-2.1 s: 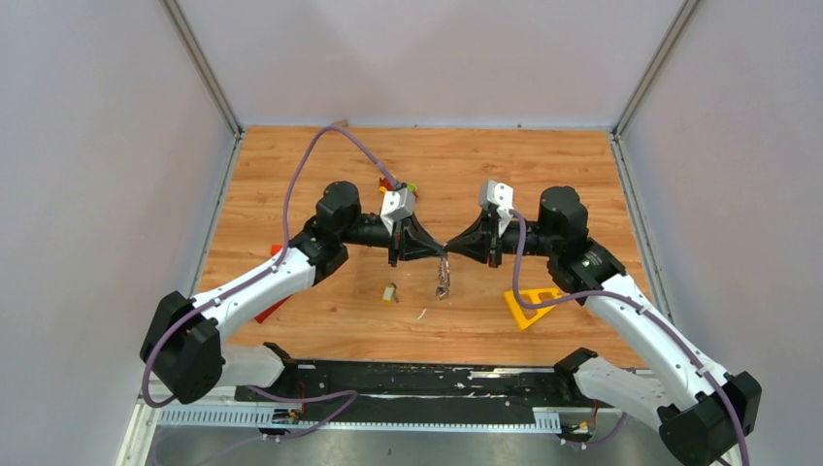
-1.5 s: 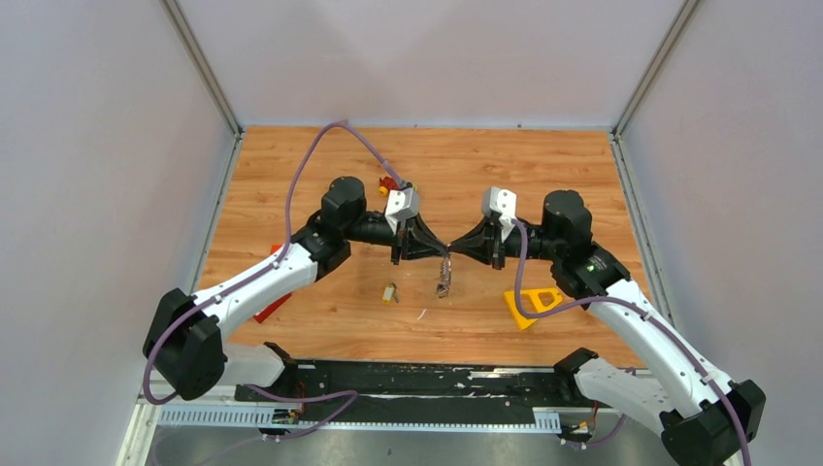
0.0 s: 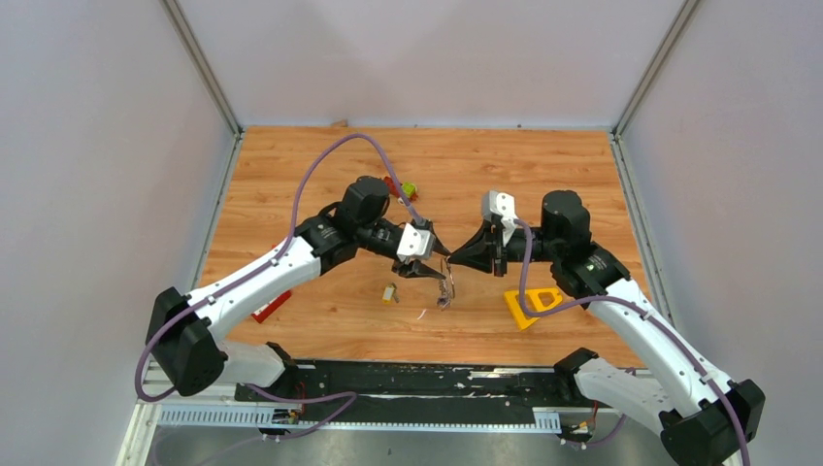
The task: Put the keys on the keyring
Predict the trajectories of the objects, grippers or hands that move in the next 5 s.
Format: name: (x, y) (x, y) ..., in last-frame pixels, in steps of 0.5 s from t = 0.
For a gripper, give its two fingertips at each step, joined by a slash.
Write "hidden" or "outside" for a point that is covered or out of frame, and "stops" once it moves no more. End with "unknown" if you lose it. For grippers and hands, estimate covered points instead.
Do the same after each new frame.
robot's left gripper: (451, 257)/(446, 277) (453, 273)/(449, 282) (454, 274)/(449, 285) (450, 254)/(448, 268) (452, 257)/(451, 260) (451, 261)/(451, 261) (450, 267)/(450, 267) stops

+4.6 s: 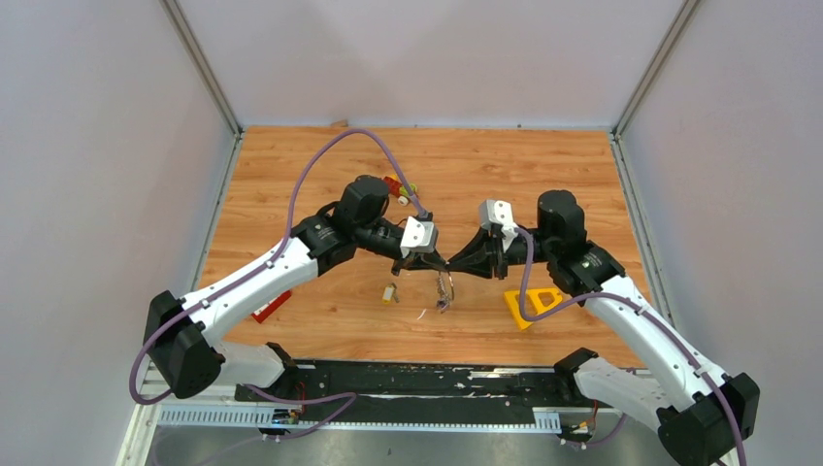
robot's left gripper: (449, 270)/(449, 270) (449, 271)/(449, 271) (448, 273)/(448, 273) (448, 271)/(448, 271) (449, 262)/(446, 272) (430, 239)/(426, 264) (405, 251)/(401, 277) (390, 275)/(388, 295) (392, 267)/(389, 285) (380, 275)/(386, 290) (386, 278)/(394, 285)

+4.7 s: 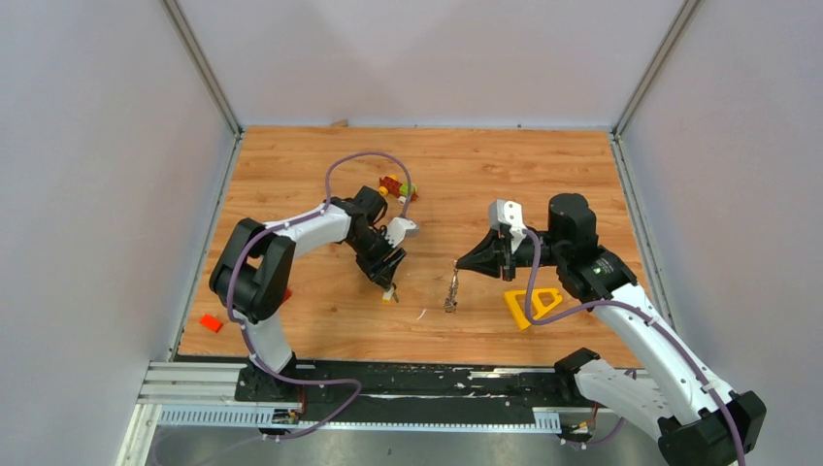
robot's left gripper: (381, 278)/(390, 289) (390, 281)/(396, 285) stops

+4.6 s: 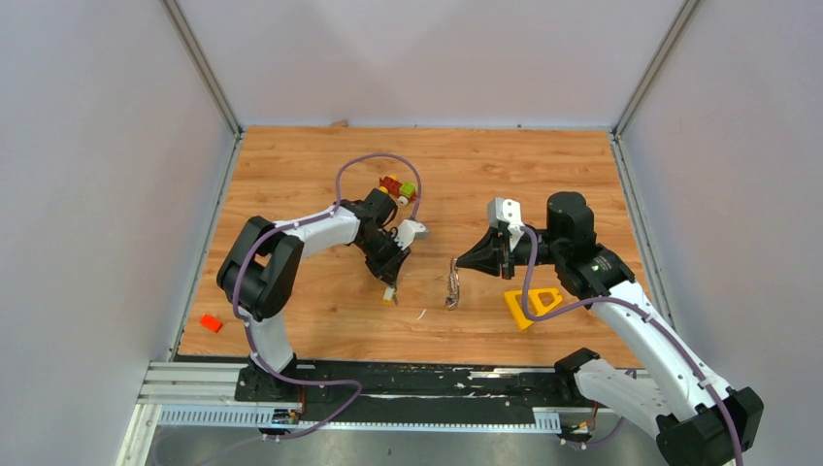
metal keyring with keys: (453, 284) (453, 284) (453, 284) (449, 280) (438, 267) (433, 263) stops
key with yellow tag: (390, 293) (398, 283) (406, 272) (415, 263) (425, 257) (427, 252) stops
robot's left gripper: (394, 284)/(395, 285) (394, 285)/(394, 285) (402, 270)/(402, 270) (420, 256)/(420, 256) (424, 249)/(424, 249) (425, 245)/(425, 245) (425, 242)/(425, 242) stops
robot's right gripper: (456, 263)/(456, 261) (456, 262)/(456, 261) (456, 262)/(456, 260) (449, 256)/(449, 254) (438, 238)/(438, 237) stops

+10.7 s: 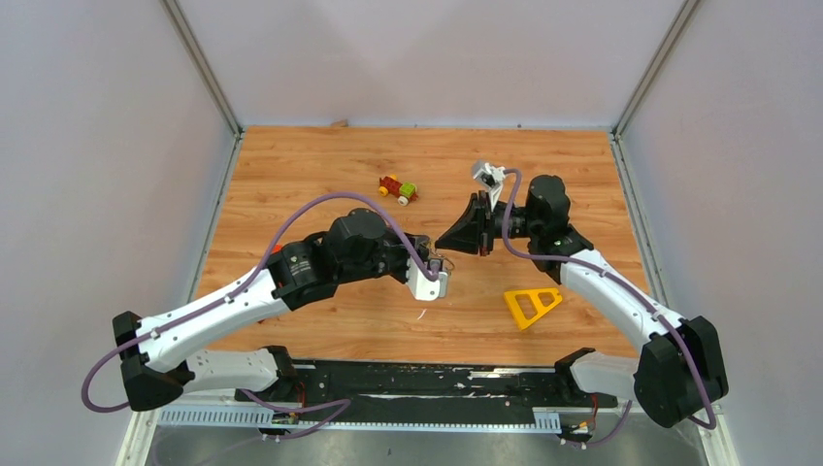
metal keyring with keys: (440, 266) (442, 291) (441, 330) (437, 323) (433, 308) (446, 289) (447, 289) (440, 288) (437, 289) (441, 298) (445, 305)
key with yellow tag: (431, 250) (417, 243) (424, 286) (424, 281) (419, 272) hidden (418, 270) (426, 274) (428, 266) hidden hidden
robot's left gripper: (428, 239)/(428, 239) (417, 236)/(417, 236) (424, 281)/(424, 281) (428, 287)/(428, 287) (419, 266)/(419, 266) (406, 250)/(406, 250) (418, 257)/(418, 257) (428, 271)/(428, 271) (435, 269)/(435, 269) (392, 234)/(392, 234) (334, 207)/(334, 207)
robot's right gripper: (435, 242)/(435, 242) (443, 268)/(442, 267) (445, 306)/(444, 305) (433, 299)/(432, 298) (437, 289)/(437, 288) (447, 272)/(446, 271) (440, 259)/(439, 258) (441, 269)/(441, 268) (443, 278)/(443, 277) (440, 275)/(440, 274) (431, 296)/(431, 294)

